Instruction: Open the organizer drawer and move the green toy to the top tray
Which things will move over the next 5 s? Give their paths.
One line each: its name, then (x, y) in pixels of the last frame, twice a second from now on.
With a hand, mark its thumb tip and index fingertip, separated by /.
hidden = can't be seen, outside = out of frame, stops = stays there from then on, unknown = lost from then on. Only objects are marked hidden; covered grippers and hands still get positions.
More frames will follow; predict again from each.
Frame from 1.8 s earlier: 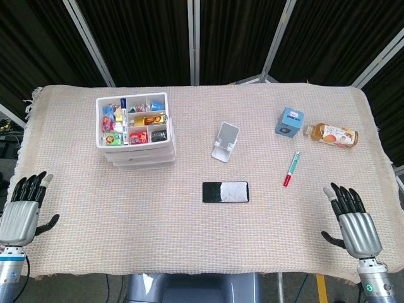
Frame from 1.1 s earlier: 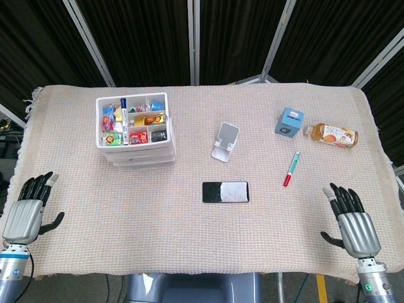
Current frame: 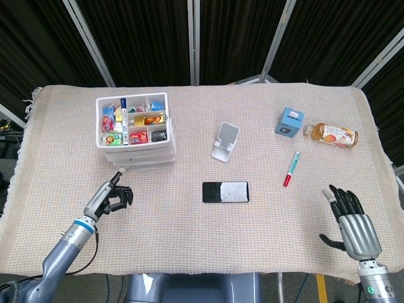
clear plastic drawer: (138, 139) (138, 139) (138, 139) (138, 139) (138, 139) (140, 141) (141, 145) (142, 150) stops
left robot hand: (125, 203)/(125, 169) (140, 197)/(138, 164) (144, 193)/(143, 161) (147, 190)/(144, 159) (149, 188)/(146, 158) (151, 189)/(148, 159) (153, 193)/(150, 162) (152, 199)/(150, 169) (145, 202)/(146, 171) (134, 215)/(142, 180) (117, 219)/(128, 179)
right robot hand: (320, 235)/(323, 190) (319, 235)/(321, 191) (317, 236)/(319, 192) (316, 238)/(317, 193) (314, 239)/(314, 194) (313, 240)/(312, 196) (312, 241)/(310, 197) (311, 242)/(309, 197) (310, 243)/(307, 198) (310, 243)/(306, 199) (309, 244)/(304, 200)

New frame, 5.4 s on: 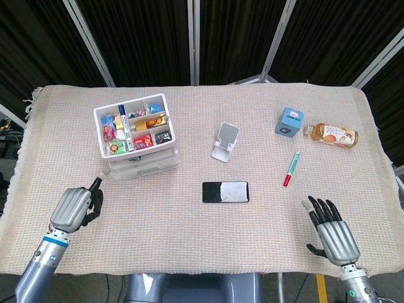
clear plastic drawer: (142, 151) (142, 151) (142, 153) (144, 159) (147, 169) (149, 174) stops
small green toy: (134, 156) (134, 156) (135, 157) (138, 163) (141, 172) (142, 177) stops
left robot hand: (99, 212)/(109, 170) (107, 203)/(114, 166) (112, 205)/(121, 170) (115, 211)/(125, 179) (117, 223)/(133, 191) (116, 228)/(135, 196) (108, 220)/(123, 187) (98, 209)/(109, 174) (102, 189)/(114, 159) (125, 176)/(137, 151) (138, 174)/(150, 156)
right robot hand: (307, 245)/(302, 201) (306, 246)/(300, 202) (305, 246)/(300, 203) (305, 247)/(299, 204) (305, 247)/(298, 204) (304, 248)/(297, 205) (303, 249)/(296, 206) (302, 250)/(294, 207) (300, 252)/(291, 210) stops

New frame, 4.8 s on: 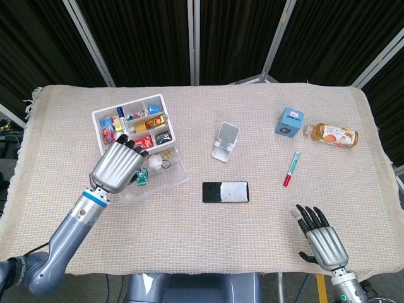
left robot hand: (137, 175)/(149, 156) (140, 174)/(151, 157) (140, 179)/(155, 161) (142, 182)/(157, 168) (142, 182)/(154, 165) stops
right robot hand: (299, 252)/(290, 210) (299, 257)/(287, 215) (296, 262)/(282, 221) (296, 264)/(280, 223) (294, 264)/(279, 226) (293, 264)/(278, 227) (292, 260)/(278, 221) (287, 255)/(275, 217) (286, 257)/(273, 219) stops

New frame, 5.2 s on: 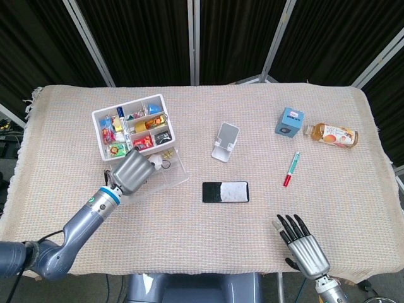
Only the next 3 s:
small green toy: hidden (135, 177) (111, 191) (98, 208) (100, 213) (89, 215) (71, 218)
left robot hand: (145, 182)/(153, 166) (138, 181)/(146, 164) (113, 195)/(119, 179) (100, 212)/(107, 196) (99, 216)/(107, 200) (88, 215)/(101, 190) (74, 216)/(92, 178)
right robot hand: (286, 259)/(273, 221) (287, 257)/(274, 220) (287, 256)/(275, 218) (286, 249)/(279, 211) (286, 247)/(280, 209) (288, 247)/(281, 209) (289, 246)/(282, 208)

